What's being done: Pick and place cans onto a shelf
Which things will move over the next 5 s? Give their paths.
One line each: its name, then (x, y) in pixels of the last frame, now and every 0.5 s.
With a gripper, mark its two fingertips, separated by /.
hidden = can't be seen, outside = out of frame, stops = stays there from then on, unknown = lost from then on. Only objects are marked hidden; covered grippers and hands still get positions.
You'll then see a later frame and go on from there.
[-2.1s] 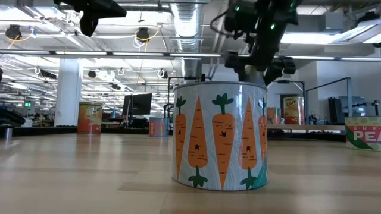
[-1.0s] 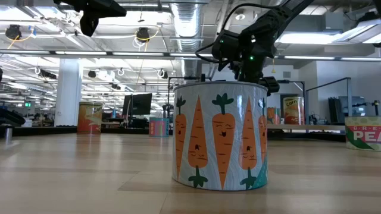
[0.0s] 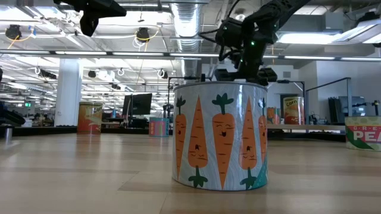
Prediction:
robot's left gripper: (126, 13)/(126, 13) (126, 13)/(126, 13) (125, 12)/(125, 12) (125, 11)/(125, 11) (125, 13)/(125, 13) (125, 15)/(125, 15) (125, 16)/(125, 16) (125, 20)/(125, 20) (144, 29)/(144, 29) (163, 58)/(163, 58) (163, 72)/(163, 72)
robot's right gripper: (229, 97)/(250, 96) (229, 73)/(239, 72) (223, 60)/(223, 60) (231, 83)/(231, 84) (237, 110)/(237, 110) (239, 109)/(239, 109) (238, 106)/(238, 106) (228, 81)/(228, 82) (223, 56)/(223, 56) (251, 37)/(251, 37) (254, 36)/(254, 36)

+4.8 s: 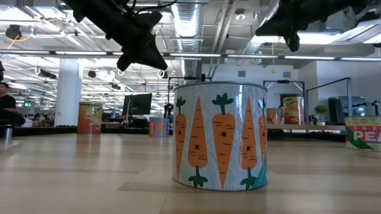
blue and pink can: (159, 127) (159, 127) (159, 127) (157, 125) (155, 123) (161, 112) (162, 108) (168, 105) (174, 102) hidden hidden
robot's left gripper: (166, 67)/(166, 67) (160, 78)/(160, 78) (158, 92)/(160, 92) (158, 116)/(161, 119) (160, 118)/(160, 118) (167, 100)/(167, 100) (168, 96)/(168, 96) (172, 91)/(172, 91) (204, 95)/(204, 95) (229, 119)/(230, 119) (223, 100)/(226, 98)
robot's right gripper: (255, 33)/(255, 33) (252, 42)/(252, 43) (248, 40)/(249, 41) stops

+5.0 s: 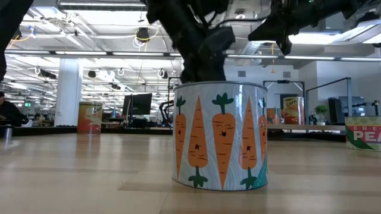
robot's left gripper: (223, 100)/(226, 98) (203, 68)/(203, 68) (169, 53)/(169, 53) (160, 67)/(160, 67) (157, 71)/(157, 71) (163, 64)/(163, 64) stops
robot's right gripper: (248, 38)/(248, 39) (246, 44)/(246, 45) (228, 67)/(228, 70) (223, 110)/(218, 108) (215, 124)/(214, 123) (227, 80)/(227, 81) (230, 82)/(230, 82) (222, 103)/(222, 103) (217, 103)/(217, 103) (219, 107)/(219, 107) (219, 104)/(219, 103)

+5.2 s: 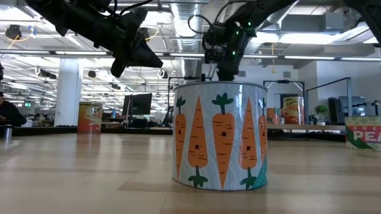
robot's left gripper: (162, 65)/(162, 65) (162, 65)/(162, 65) (162, 64)/(162, 64) (163, 63)/(163, 63) (165, 58)/(165, 58) (170, 43)/(170, 43) (163, 53)/(163, 53) (144, 52)/(144, 52) (115, 64)/(115, 64) (145, 61)/(145, 61) (147, 58)/(147, 58)
robot's right gripper: (218, 96)/(218, 95) (220, 72)/(220, 72) (235, 51)/(235, 51) (233, 29)/(234, 31) (236, 22)/(236, 22) (210, 11)/(210, 11) (236, 37)/(236, 37) (273, 44)/(273, 44) (290, 57)/(290, 57) (356, 85)/(356, 88) outside/(380, 110)

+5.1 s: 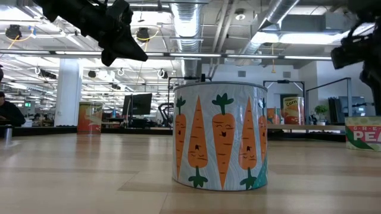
green peas can: (366, 133) (367, 133) (321, 96) hidden hidden hidden hidden hidden hidden hidden hidden
robot's left gripper: (147, 58)/(147, 58) (147, 59)/(147, 59) (147, 58)/(147, 58) (147, 58)/(147, 58) (147, 58)/(147, 58) (147, 58)/(147, 58) (143, 63)/(143, 63) (110, 76)/(112, 76) (100, 91)/(104, 94) (97, 104)/(100, 106) (97, 108)/(97, 108)
robot's right gripper: outside outside (322, 83)/(322, 83) (238, 89)/(238, 89) (227, 103)/(227, 103) (227, 103)/(226, 103) (235, 73)/(236, 74) (239, 55)/(240, 56) (240, 46)/(241, 46) stops

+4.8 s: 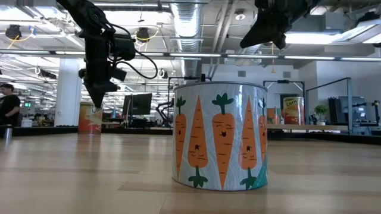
yellow and red corn can: (90, 118) (94, 116) (97, 115) (97, 117) (98, 117) (108, 117) (135, 113) hidden hidden hidden hidden
robot's left gripper: (96, 107)/(97, 108) (101, 102)/(101, 102) (101, 87)/(101, 87) (110, 81)/(110, 81) (97, 94)/(97, 95) (104, 99)/(104, 99) (146, 86)/(146, 86) (205, 94)/(205, 94) (223, 93)/(224, 92) (212, 50)/(215, 47) (175, 53)/(175, 52)
robot's right gripper: (240, 46)/(240, 46) (240, 46)/(240, 46) (241, 46)/(241, 47) (241, 47)/(241, 47) (241, 47)/(241, 47) (240, 46)/(241, 47) (248, 33)/(248, 34) (262, 17)/(262, 18) (263, 15)/(263, 16) (259, 15)/(259, 16) (229, 44)/(229, 49)

